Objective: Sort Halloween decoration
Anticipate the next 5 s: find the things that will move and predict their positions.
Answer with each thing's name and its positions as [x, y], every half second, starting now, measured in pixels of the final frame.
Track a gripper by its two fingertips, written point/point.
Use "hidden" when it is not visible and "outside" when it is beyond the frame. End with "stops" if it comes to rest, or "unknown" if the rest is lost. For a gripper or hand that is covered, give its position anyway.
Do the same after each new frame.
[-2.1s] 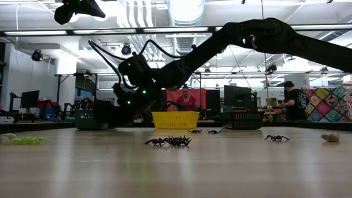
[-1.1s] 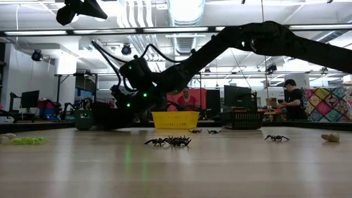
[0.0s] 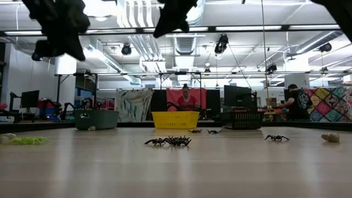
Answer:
robot's left gripper: [83, 62]/[83, 62] [98, 92]/[98, 91] [88, 102]/[91, 103] [85, 115]/[89, 116] [86, 119]/[91, 121] [85, 124]/[91, 125] [89, 124]/[95, 125] [88, 130]/[92, 131] [92, 130]/[95, 130] [91, 109]/[92, 109] [89, 110]/[91, 110]
robot's right gripper: [155, 36]/[155, 36] [160, 33]/[160, 33] [160, 36]/[161, 37] [163, 49]/[163, 49] [163, 51]/[163, 51] [163, 52]/[163, 52] [163, 52]/[163, 52] [163, 52]/[163, 52] [163, 52]/[163, 52] [163, 52]/[163, 52] [159, 49]/[159, 49]

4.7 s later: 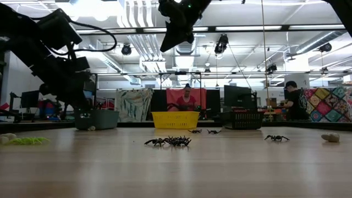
small beige toy skull: [91, 129] [91, 129] [91, 129] [91, 129] [92, 128] [92, 126] [93, 124] [95, 109] [100, 86] hidden hidden
robot's left gripper: [87, 109]/[89, 109] [86, 115]/[89, 116] [89, 122]/[94, 123] [85, 124]/[91, 127] [88, 127]/[93, 129] [90, 129]/[94, 130] [93, 130]/[93, 130] [107, 116]/[107, 116] [98, 86]/[98, 86] [98, 107]/[99, 107] [97, 111]/[102, 110]
robot's right gripper: [162, 51]/[162, 51] [159, 50]/[159, 50] [160, 53]/[160, 53] [161, 56]/[161, 56] [161, 57]/[161, 57] [161, 57]/[161, 57] [161, 57]/[161, 57] [162, 57]/[163, 57] [164, 51]/[164, 51] [171, 48]/[171, 48] [177, 47]/[177, 47]

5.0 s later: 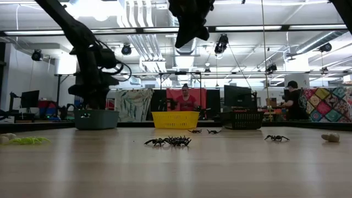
black toy spider: [195, 131] [195, 131] [195, 131] [195, 131] [195, 131] [194, 131] [190, 132] [187, 132] stops
robot's left gripper: [97, 111]/[102, 110] [112, 75]/[117, 72] [125, 53]/[129, 49] [116, 53]/[119, 48] [107, 55]/[111, 50] [108, 55]/[112, 51] [108, 57]/[113, 52] [110, 63]/[113, 59] [139, 79]/[140, 78] [165, 109]/[165, 109] [176, 112]/[176, 112]
robot's right gripper: [177, 47]/[177, 47] [188, 54]/[188, 54] [189, 88]/[190, 88] [190, 114]/[193, 114] [188, 127]/[192, 127] [191, 137]/[191, 137] [180, 111]/[180, 111] [195, 98]/[195, 98] [199, 86]/[199, 86] [202, 109]/[202, 109] [217, 114]/[217, 114]

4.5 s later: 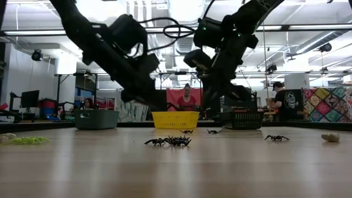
black toy spider: [187, 132] [187, 132] [187, 132] [187, 132] [186, 131] [186, 130] [185, 130] [185, 130] [185, 130] [184, 131] [192, 111]
robot's left gripper: [165, 109]/[165, 109] [176, 112]/[176, 112] [175, 104]/[175, 104] [179, 114]/[179, 114] [183, 121]/[183, 121] [182, 129]/[182, 129] [182, 130]/[182, 130] [182, 130]/[182, 130] [182, 130]/[182, 130] [183, 122]/[183, 122] [175, 101]/[175, 101]
robot's right gripper: [202, 109]/[202, 109] [217, 114]/[217, 114] [221, 111]/[221, 111] [200, 112]/[200, 112] [197, 119]/[202, 123] [194, 117]/[203, 124] [190, 114]/[198, 121] [186, 126]/[195, 133] [185, 130]/[190, 134] [186, 131]/[186, 131] [188, 115]/[188, 115]

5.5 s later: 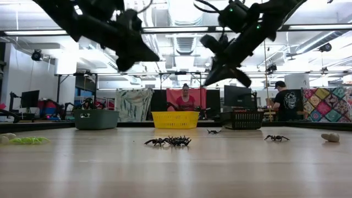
black toy spider: [202, 86] [239, 103] hidden hidden hidden hidden hidden hidden hidden hidden hidden
small beige toy skull: [8, 137] [8, 137] [8, 137] [8, 137] [8, 137] [8, 137] [8, 137] [8, 137] [10, 133] [36, 115] [92, 83]
robot's left gripper: [158, 59]/[158, 59] [155, 51]/[155, 51] [147, 63]/[147, 63] [68, 85]/[68, 85] [1, 81]/[1, 81] [15, 101]/[15, 100] [12, 126]/[17, 126] [7, 135]/[12, 135] [6, 141]/[8, 141] [29, 105]/[29, 105] [102, 74]/[102, 74]
robot's right gripper: [205, 85]/[205, 85] [240, 103]/[240, 103] [234, 100]/[239, 101] [211, 72]/[214, 75] [210, 69]/[214, 72] [228, 74]/[231, 77] [225, 73]/[228, 76] stops

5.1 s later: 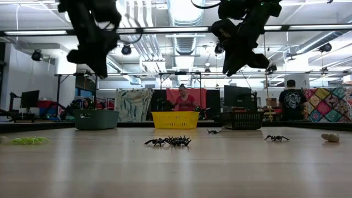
robot's left gripper: [103, 78]/[103, 78] [90, 110]/[90, 110] [88, 114]/[91, 113] [91, 104]/[98, 102] [121, 64]/[125, 59] [144, 50]/[146, 44] [150, 55]/[153, 49] [158, 39]/[159, 29] [196, 41]/[200, 31] [246, 84]/[246, 83] [261, 108]/[261, 108]
robot's right gripper: [224, 74]/[227, 76] [220, 72]/[223, 74] [220, 72]/[223, 74] [220, 71]/[223, 74] [212, 58]/[214, 60] [231, 40]/[234, 44] [286, 45]/[285, 51] [306, 71]/[305, 75] [292, 74]/[295, 78] [294, 91]/[300, 95] [307, 99]/[312, 103]

